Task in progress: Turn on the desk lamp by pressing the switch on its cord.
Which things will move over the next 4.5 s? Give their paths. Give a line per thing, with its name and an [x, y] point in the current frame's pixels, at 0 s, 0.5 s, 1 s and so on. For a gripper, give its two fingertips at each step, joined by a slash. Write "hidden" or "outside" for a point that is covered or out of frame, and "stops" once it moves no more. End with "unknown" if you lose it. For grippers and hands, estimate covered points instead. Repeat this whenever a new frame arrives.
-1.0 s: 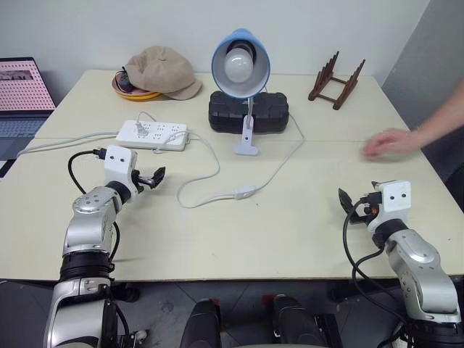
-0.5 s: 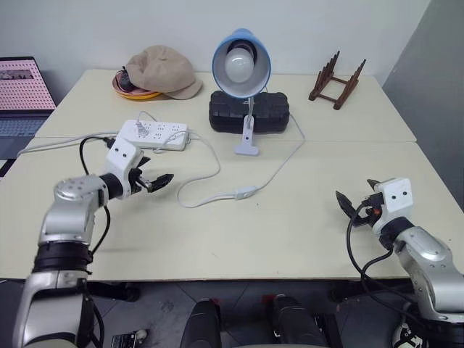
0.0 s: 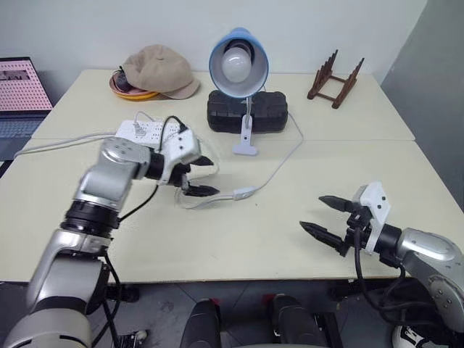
white inline cord switch: [245, 192] [245, 192] [247, 190] [259, 182] [274, 174] [280, 179] [279, 178] [278, 176] [260, 189] [255, 197]
left gripper: [220, 191]/[214, 164] [237, 207]/[236, 182] [241, 201]/[240, 188] [253, 190]/[250, 183] [268, 183]/[265, 180] [275, 189]/[271, 186] [275, 188]/[271, 186] [273, 187]/[269, 184] [255, 197]/[252, 192] [249, 206]/[246, 193]
right gripper: [299, 222]/[318, 198] [292, 228]/[313, 206] [292, 227]/[313, 207] [287, 211]/[305, 199] [280, 192]/[289, 190] [274, 175]/[278, 175] [274, 177]/[278, 177] [273, 182]/[278, 181] [291, 207]/[311, 195] [285, 225]/[307, 201]

